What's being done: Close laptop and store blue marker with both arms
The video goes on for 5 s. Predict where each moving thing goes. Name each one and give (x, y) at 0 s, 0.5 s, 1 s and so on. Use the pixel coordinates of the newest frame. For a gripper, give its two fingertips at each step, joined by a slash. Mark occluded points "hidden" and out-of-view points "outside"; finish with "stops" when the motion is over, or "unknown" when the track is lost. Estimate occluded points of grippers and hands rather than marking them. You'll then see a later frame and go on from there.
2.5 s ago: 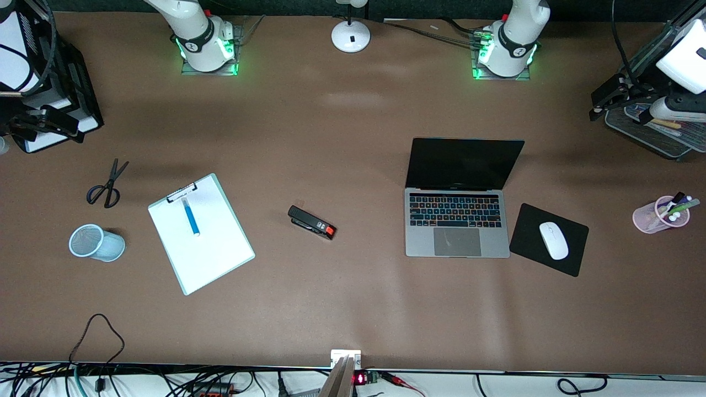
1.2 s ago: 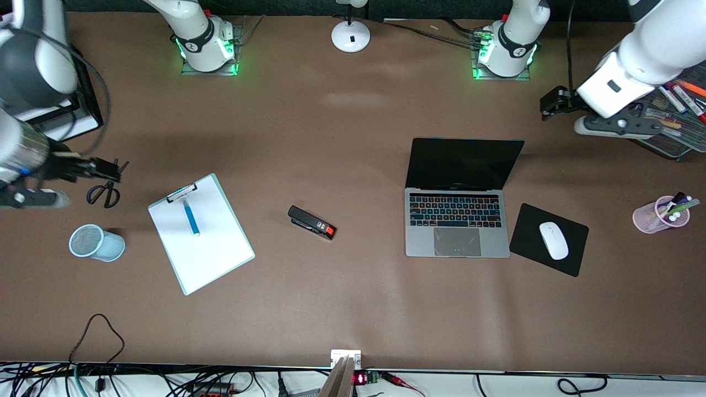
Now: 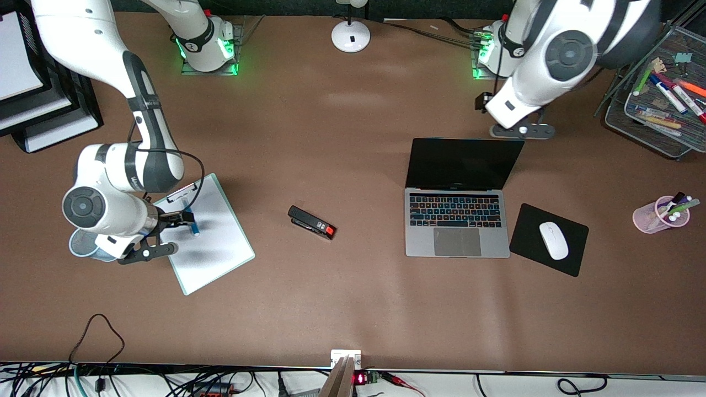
silver laptop: (460, 197) (460, 197) (460, 197) (460, 199) (461, 208) (460, 219) stops
blue marker: (191, 216) (191, 216) (191, 216) (191, 216) (191, 216) (191, 216) (191, 216) (187, 219) (177, 221) (126, 211) (75, 202)
robot's left gripper: (484, 110)/(520, 111) (461, 108)/(495, 106) (454, 121)/(487, 120) (447, 138)/(479, 138) (449, 159)/(481, 159) (457, 188)/(490, 188) (448, 210)/(478, 209) (442, 223)/(470, 221) (443, 232)/(470, 231) (453, 241)/(481, 239) (475, 240)/(508, 239)
robot's right gripper: (155, 230)/(188, 223) (172, 233)/(200, 223) (174, 236)/(201, 226) (179, 237)/(202, 228) (181, 236)/(201, 229) (184, 236)/(201, 229) (189, 235)/(199, 231) (193, 235)/(198, 233) (177, 250)/(182, 248) (129, 236)/(135, 232) (83, 221)/(89, 216)

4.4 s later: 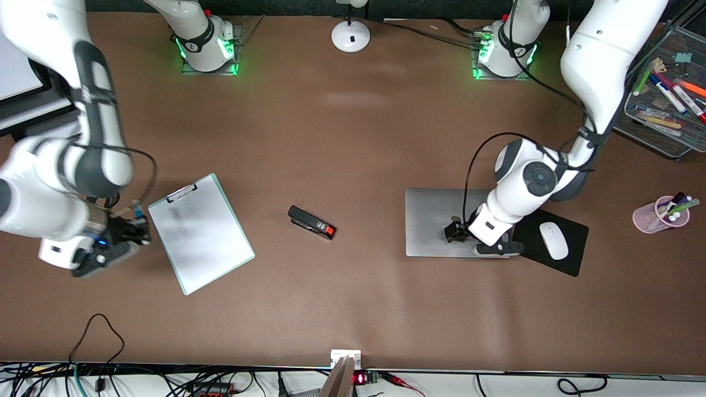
blue marker: (139, 215) (79, 198) (60, 217) (58, 225) (79, 219) (78, 228) (79, 231) (80, 233) (81, 235) (85, 235) (88, 236)
robot's left gripper: (449, 240)/(477, 239) (471, 240)/(502, 239) (495, 233)/(530, 234) (529, 217)/(568, 219) (545, 198)/(588, 199) (549, 176)/(594, 177) (553, 167)/(598, 168) (555, 161)/(600, 161) (566, 149)/(613, 148) (570, 144)/(618, 143) (569, 139)/(616, 139)
robot's right gripper: (141, 241)/(147, 238) (89, 221)/(95, 216) (64, 225)/(68, 218) (61, 230)/(65, 223) (83, 216)/(85, 210) (83, 227)/(85, 220) (81, 228)/(84, 222) (81, 233)/(84, 226) (82, 234)/(85, 228) (88, 233)/(91, 227) (89, 234)/(91, 229)

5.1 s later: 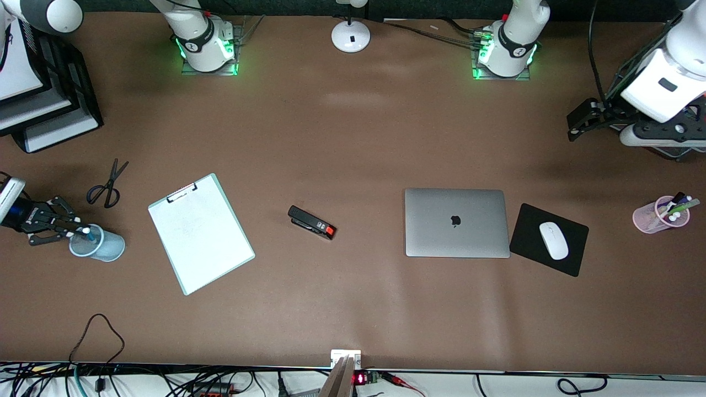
robot's right gripper: (89, 235)/(92, 229) (94, 237)/(97, 231) (89, 242)/(97, 225) (59, 237)/(72, 203) (33, 221)/(49, 183) (58, 216)/(75, 177) (97, 215)/(121, 182) (124, 203)/(159, 185) (94, 188)/(135, 185) (30, 165)/(73, 168) (37, 159)/(79, 162)

